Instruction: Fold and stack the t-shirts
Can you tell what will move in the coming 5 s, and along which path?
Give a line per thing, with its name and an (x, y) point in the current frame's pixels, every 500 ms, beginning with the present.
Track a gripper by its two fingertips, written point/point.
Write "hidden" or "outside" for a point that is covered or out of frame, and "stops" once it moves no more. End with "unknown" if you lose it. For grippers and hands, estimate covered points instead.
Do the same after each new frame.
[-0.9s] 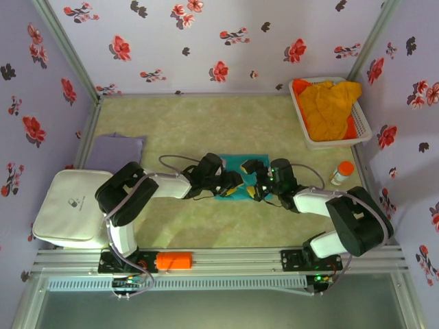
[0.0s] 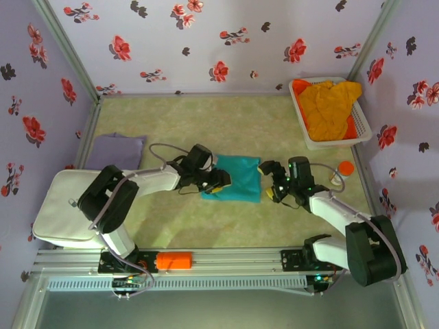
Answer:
folded teal t-shirt: (232, 179) (232, 179) (232, 178) (233, 175) (233, 175) (233, 175) (233, 175) (233, 175) (233, 176) (230, 175) (213, 172)
robot's left gripper: (222, 187)/(230, 183) (220, 161)/(228, 157) (219, 162)/(226, 157) (205, 166)/(212, 162) (193, 167)/(206, 162) (198, 174)/(211, 171) (204, 175)/(214, 173) (204, 175)/(212, 173) (208, 175)/(214, 173) (212, 174)/(212, 174) (191, 163)/(191, 163)
robot's right gripper: (260, 169)/(267, 188) (251, 146)/(259, 164) (242, 141)/(249, 158) (241, 139)/(248, 156) (240, 132)/(250, 148) (244, 145)/(256, 160) (245, 149)/(257, 164) (247, 148)/(259, 163) (248, 150)/(261, 165) (250, 151)/(262, 166) (252, 154)/(264, 169)

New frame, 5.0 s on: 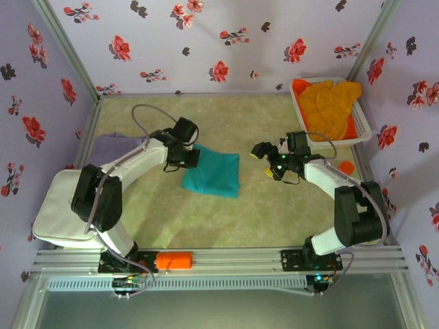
folded teal t-shirt: (213, 172) (167, 158) (143, 153) (128, 149) (127, 150) (125, 151) (122, 153) (119, 154) (117, 156) stops
robot's left gripper: (192, 163)/(192, 163) (159, 144)/(159, 144) (133, 133)/(133, 133) (120, 132)/(120, 132) (116, 134)/(116, 134) (112, 134)/(112, 134) (99, 137)/(99, 137) (94, 142)/(94, 142) (92, 146)/(93, 146) (73, 140)/(99, 140) (99, 131)/(127, 128)
robot's right gripper: (252, 154)/(264, 169) (253, 155)/(264, 170) (253, 154)/(264, 169) (252, 152)/(263, 168) (252, 153)/(262, 168) (251, 153)/(262, 169) (251, 153)/(261, 169) (250, 158)/(260, 174) (250, 159)/(260, 174) (251, 161)/(263, 176) (273, 144)/(293, 153)

